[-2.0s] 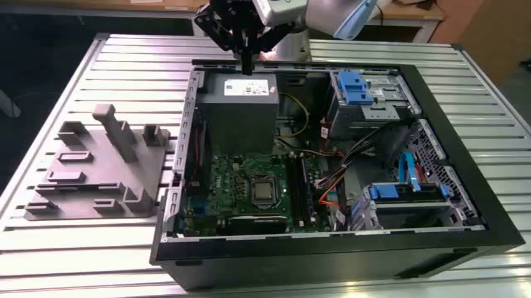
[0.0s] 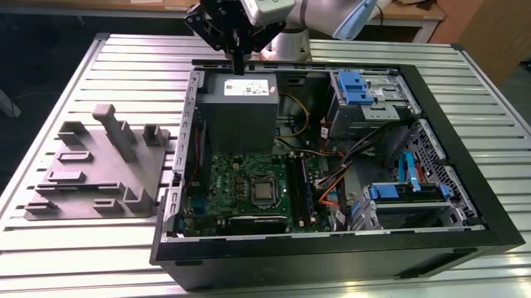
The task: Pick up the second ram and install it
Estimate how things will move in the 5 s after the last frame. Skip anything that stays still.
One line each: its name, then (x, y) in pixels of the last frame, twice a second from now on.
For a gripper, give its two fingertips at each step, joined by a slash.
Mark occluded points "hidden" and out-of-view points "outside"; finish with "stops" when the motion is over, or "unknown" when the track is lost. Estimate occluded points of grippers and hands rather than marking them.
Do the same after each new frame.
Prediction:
gripper: (239, 71)/(239, 71) (232, 71)/(232, 71) (225, 71)/(224, 71) (216, 71)/(215, 71) (206, 71)/(205, 71) (195, 71)/(195, 71) (185, 71)/(185, 71) (172, 71)/(172, 71) (160, 71)/(160, 71) (148, 71)/(148, 71) (137, 71)/(137, 71)

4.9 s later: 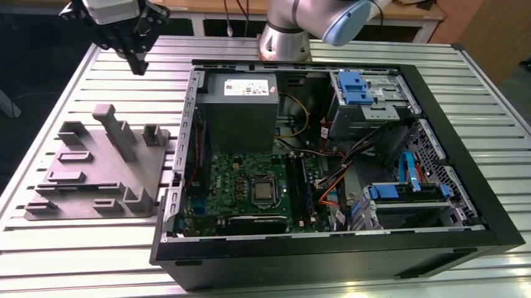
gripper: (139, 71)/(139, 71) (128, 71)/(128, 71) (116, 71)/(116, 71) (106, 71)/(106, 71) (98, 72)/(97, 72) (91, 75)/(91, 75) (91, 75)/(91, 75) (90, 78)/(89, 78) (87, 86)/(87, 86) (84, 93)/(84, 93) (80, 100)/(80, 100)

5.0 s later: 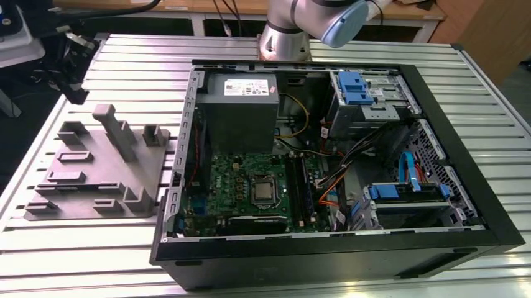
gripper: (80, 100)/(80, 100) (74, 105)/(74, 105) (71, 112)/(70, 112) (68, 119)/(68, 119) (65, 126)/(65, 126) (63, 132)/(63, 132) (61, 136)/(61, 136) (61, 141)/(61, 141) (62, 144)/(62, 144) (64, 148)/(64, 148) (64, 149)/(64, 149)

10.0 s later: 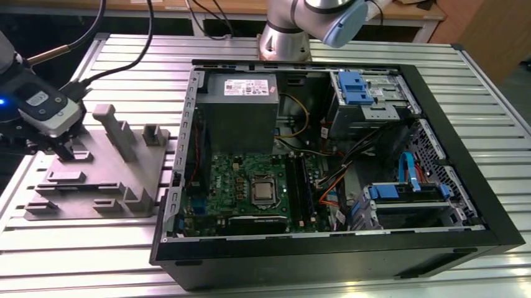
gripper: (68, 156)/(68, 156) (69, 158)/(69, 158) (70, 159)/(69, 159) (70, 161)/(70, 161) (71, 162)/(71, 162) (72, 164)/(72, 164) (73, 165)/(73, 165) (74, 167)/(73, 167) (74, 169)/(74, 169) stops

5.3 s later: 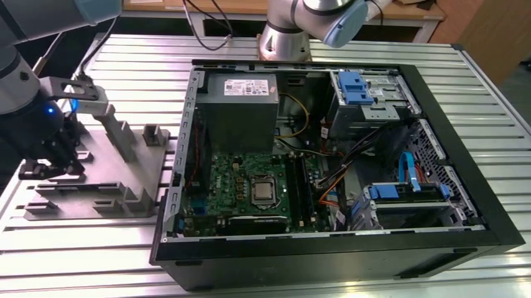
gripper: (76, 172)/(76, 173) (76, 173)/(76, 173) (76, 174)/(76, 174) (74, 174)/(74, 174) (73, 176)/(73, 177) (71, 179)/(71, 179) (71, 181)/(71, 181) (71, 181)/(71, 182) (71, 181)/(71, 182) (72, 178)/(69, 186) (74, 176)/(69, 189)

